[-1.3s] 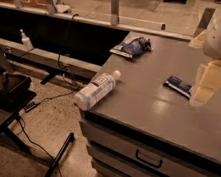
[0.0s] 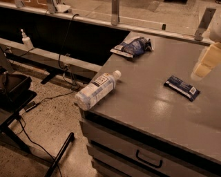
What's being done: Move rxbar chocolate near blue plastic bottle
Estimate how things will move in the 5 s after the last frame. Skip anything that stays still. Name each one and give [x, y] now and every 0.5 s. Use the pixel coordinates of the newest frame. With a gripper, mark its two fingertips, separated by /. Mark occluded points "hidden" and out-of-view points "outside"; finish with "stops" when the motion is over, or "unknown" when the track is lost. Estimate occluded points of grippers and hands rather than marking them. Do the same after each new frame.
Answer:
dark rxbar chocolate bar: [182, 88] [182, 88] [182, 88] [182, 88] [182, 88] [182, 88] [183, 83] [182, 75] [173, 73] [160, 76] [147, 82]
robot gripper: [194, 79]/[202, 35] [191, 84]/[202, 45] [187, 89]/[202, 55] [184, 94]/[200, 64] [180, 97]/[194, 71] [180, 96]/[188, 80] [182, 89]/[187, 78] [182, 80]/[186, 69] [173, 78]/[176, 67] [161, 81]/[163, 70] [149, 87]/[150, 75]

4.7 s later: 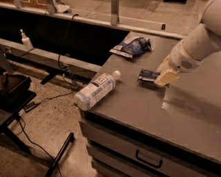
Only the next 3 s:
dark rxbar chocolate bar: [154, 78] [143, 83] [141, 85] [140, 88] [139, 92] stops
robot gripper: [156, 83]/[157, 72] [145, 88]/[146, 76] [143, 90]/[143, 78] [143, 94]/[142, 78] [145, 102]/[142, 76] [152, 105]/[151, 63] [164, 105]/[166, 56]

